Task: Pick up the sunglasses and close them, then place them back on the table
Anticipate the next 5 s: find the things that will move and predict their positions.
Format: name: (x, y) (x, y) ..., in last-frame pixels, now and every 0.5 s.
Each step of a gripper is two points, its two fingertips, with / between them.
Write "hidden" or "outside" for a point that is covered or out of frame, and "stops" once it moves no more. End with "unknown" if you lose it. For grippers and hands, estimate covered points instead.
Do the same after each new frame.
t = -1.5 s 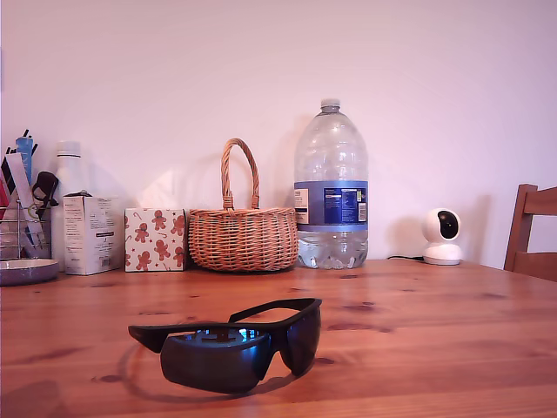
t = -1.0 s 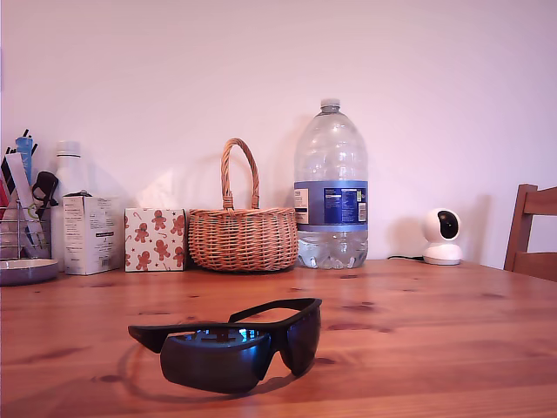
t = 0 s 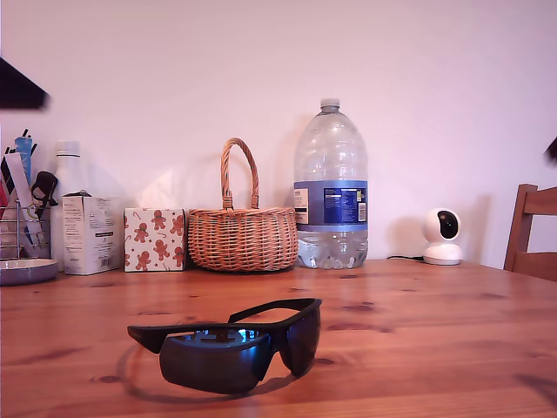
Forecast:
black sunglasses with blue lenses: (235, 344) (235, 344) (235, 344) (235, 344) (235, 344) (235, 344) (235, 344) (231, 349) (247, 269) (272, 229) (285, 211)
robot's left gripper: (48, 110)/(48, 110) (141, 123)/(141, 123) (211, 186)/(224, 176) (254, 274)/(274, 270) (263, 341)/(284, 345) (270, 352)/(291, 359) (274, 371)/(285, 376) (266, 381)/(270, 386) (283, 290)/(286, 292) (321, 245)/(323, 245) (337, 239)/(339, 238)
robot's right gripper: (549, 164)/(550, 165) (513, 200)/(514, 200) (512, 200)/(513, 201) (513, 200)/(514, 201) (513, 201)/(514, 201) (513, 200)/(514, 201) (513, 200)/(514, 201) (510, 195)/(511, 195) (513, 187)/(514, 188) (507, 168)/(507, 169) (512, 136)/(513, 137)

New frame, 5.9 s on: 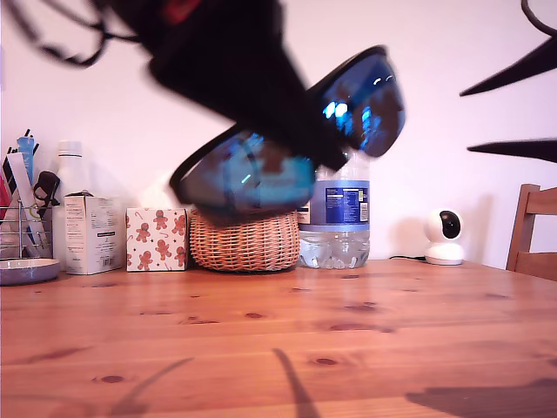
black sunglasses with blue lenses: (292, 141) (321, 127) (343, 106) (358, 90) (360, 81) (350, 74) (338, 65) (349, 30) (327, 52) (317, 103) (331, 143)
robot's left gripper: (332, 164)/(333, 165) (372, 143)/(375, 144) (402, 108)/(407, 108) (417, 86)/(422, 85) (408, 90)/(413, 91) (393, 84)/(397, 85) (382, 82)/(386, 83) outside (378, 9)/(382, 4) (352, 63)/(355, 60) (377, 168)/(380, 169)
robot's right gripper: (462, 96)/(467, 145) (402, 57)/(405, 112) (364, 73)/(367, 127) (344, 71)/(347, 128) (314, 59)/(318, 123) (306, 63)/(311, 132) (323, 91)/(330, 145) (342, 104)/(349, 152) (342, 139)/(354, 182) (323, 188)/(335, 227) (298, 199)/(309, 238)

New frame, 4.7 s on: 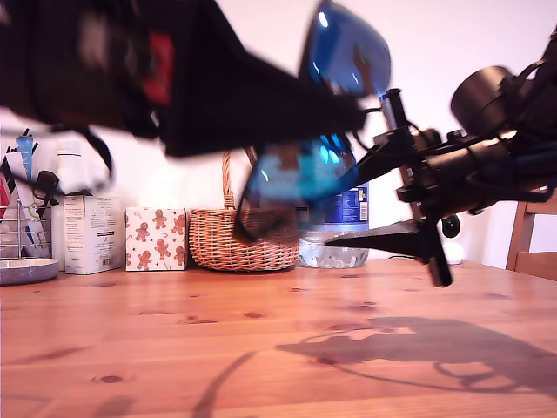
black sunglasses with blue lenses: (315, 125) (342, 155) (345, 132) (342, 141) (339, 148) (332, 154) (321, 161) (304, 173) (288, 234) (270, 252) (231, 262)
robot's left gripper: (353, 116)/(356, 115) (382, 156)/(386, 157) (385, 124)/(389, 124) (384, 132)/(388, 132) (374, 146)/(378, 146) (362, 155)/(365, 155) (350, 168)/(354, 168) (340, 173)/(344, 174) (333, 240)/(336, 242) (332, 268)/(335, 269) (275, 265)/(278, 266)
robot's right gripper: (313, 202)/(324, 241) (298, 199)/(309, 237) (290, 205)/(302, 244) (254, 170)/(262, 217) (265, 101)/(262, 156) (265, 99)/(262, 154) (265, 110)/(264, 162) (247, 126)/(254, 166) (285, 176)/(288, 183) (344, 196)/(344, 196) (384, 191)/(385, 191)

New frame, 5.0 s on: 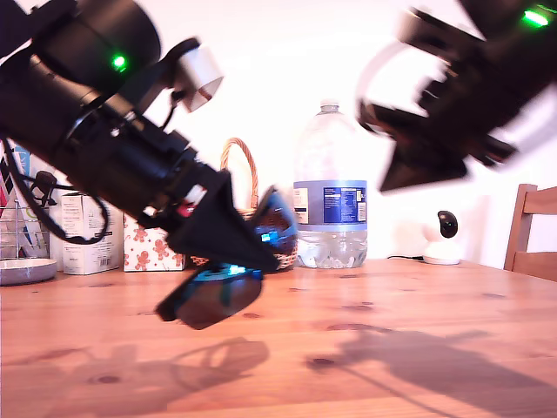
black sunglasses with blue lenses: (231, 262) (239, 226) (239, 229) (238, 229) (242, 254) (249, 295) (256, 337) (259, 336) stops
robot's left gripper: (275, 265)/(278, 266) (279, 229)/(282, 229) (280, 231)/(283, 231) (280, 231)/(282, 231) (281, 254)/(283, 254) (279, 314)/(283, 313) (278, 317)/(291, 313) (275, 308)/(287, 304) (290, 244)/(290, 243) (260, 218)/(260, 218) (152, 154)/(152, 154)
robot's right gripper: (384, 191)/(385, 191) (422, 134)/(423, 134) (456, 131)/(456, 131) outside outside outside outside outside outside outside outside

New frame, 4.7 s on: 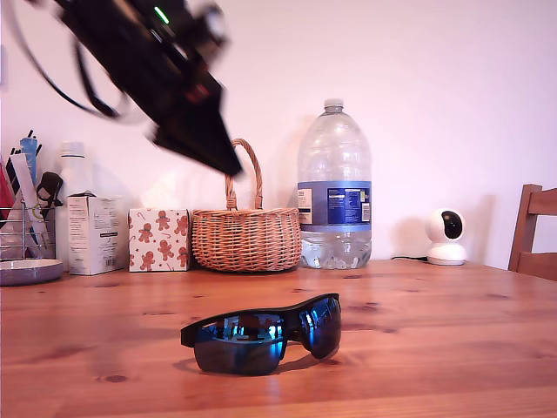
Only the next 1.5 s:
robot's left gripper: (239, 177)/(239, 177) (94, 135)/(94, 135) outside outside

